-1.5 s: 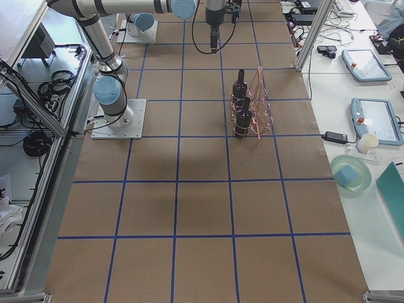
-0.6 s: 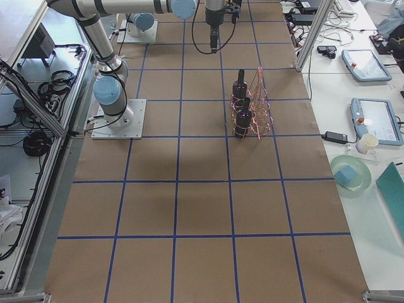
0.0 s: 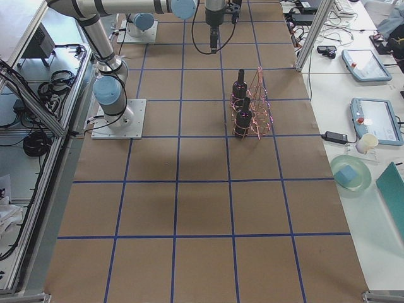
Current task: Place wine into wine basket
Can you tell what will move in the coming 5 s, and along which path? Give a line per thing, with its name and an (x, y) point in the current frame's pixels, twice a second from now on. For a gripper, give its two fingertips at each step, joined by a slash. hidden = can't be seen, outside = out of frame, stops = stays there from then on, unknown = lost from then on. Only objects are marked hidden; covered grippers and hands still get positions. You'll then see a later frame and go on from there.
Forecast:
dark wine bottle: hidden hidden (239, 6) (232, 21) (222, 31) (212, 37) (209, 38) (206, 39) stops
robot's left gripper: outside outside outside (234, 2)/(236, 4) (221, 17)/(223, 20) (212, 20)/(213, 23) (208, 22)/(210, 25) (206, 21)/(208, 26) outside/(216, 7) outside outside

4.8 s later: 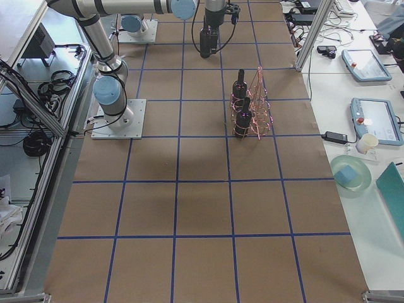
robot's right gripper: (215, 41)/(214, 54) (215, 41)/(213, 54) (214, 41)/(213, 54) (214, 40)/(213, 53) (212, 35)/(212, 47) (212, 29)/(211, 41) (212, 20)/(210, 32) (206, 10)/(202, 21) (202, 10)/(199, 20) (205, 9)/(201, 20) (211, 13)/(208, 24)

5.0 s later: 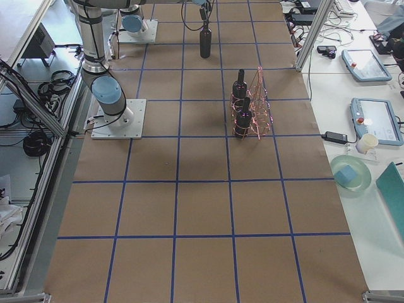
robot's right gripper: (210, 13)/(208, 24) (206, 18)/(205, 28) (204, 20)/(203, 27) (203, 22)/(203, 22) (203, 22)/(203, 23) (204, 20)/(203, 30) (205, 22)/(204, 30) (205, 26)/(205, 30) (205, 25)/(205, 30) (205, 26)/(205, 29) (206, 22)/(206, 26)

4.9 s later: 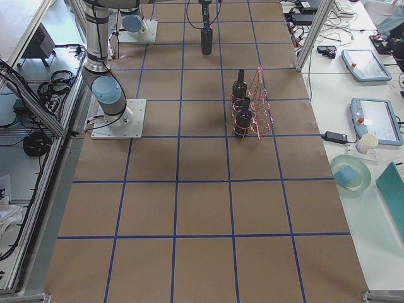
dark wine bottle: (206, 37) (210, 51) (214, 66) (222, 77) (234, 82) (239, 86) (242, 88) (245, 91) (245, 93) (244, 95) (243, 97)
robot's right gripper: (206, 23)/(206, 27) (209, 28)/(210, 31) (211, 48)/(213, 53) (219, 64)/(221, 69) (233, 66)/(236, 70) (243, 68)/(246, 73) (245, 71)/(249, 75) (246, 75)/(249, 80) (247, 81)/(250, 86) (247, 88)/(250, 93) (246, 86)/(251, 93)

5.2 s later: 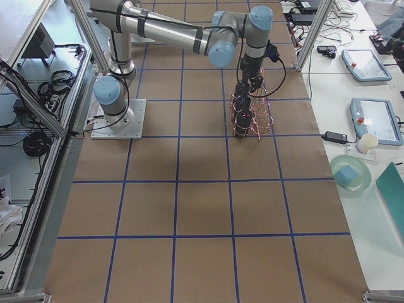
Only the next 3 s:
robot's right gripper: (244, 80)/(252, 91) (225, 53)/(232, 67) (209, 42)/(213, 56) (216, 36)/(219, 48) (224, 36)/(228, 48) (222, 40)/(224, 51) (221, 37)/(224, 50)

